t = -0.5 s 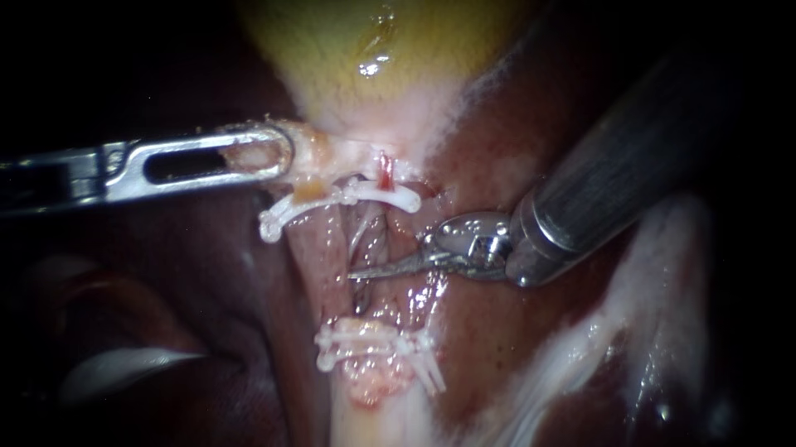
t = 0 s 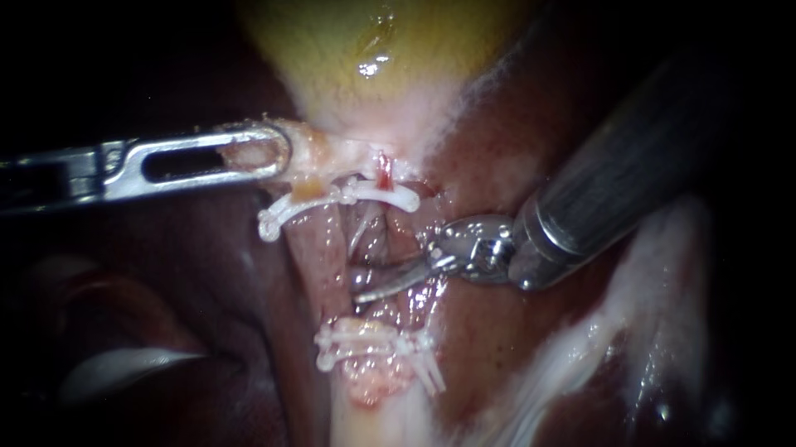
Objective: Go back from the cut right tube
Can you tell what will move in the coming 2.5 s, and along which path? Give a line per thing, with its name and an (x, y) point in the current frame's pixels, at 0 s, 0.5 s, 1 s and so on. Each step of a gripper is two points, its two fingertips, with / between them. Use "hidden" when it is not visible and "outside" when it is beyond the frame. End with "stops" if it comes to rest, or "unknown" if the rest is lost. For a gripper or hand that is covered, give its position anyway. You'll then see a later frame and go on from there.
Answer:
left gripper: (289, 147)/(286, 156) (287, 147)/(285, 156) (286, 147)/(284, 156) (314, 152)/(311, 162) (349, 159)/(346, 169) (369, 163)/(367, 173)
right gripper: (352, 276)/(356, 300) (369, 262)/(377, 317) (462, 222)/(466, 287) (485, 214)/(489, 282) (491, 215)/(496, 283) (495, 216)/(500, 284)

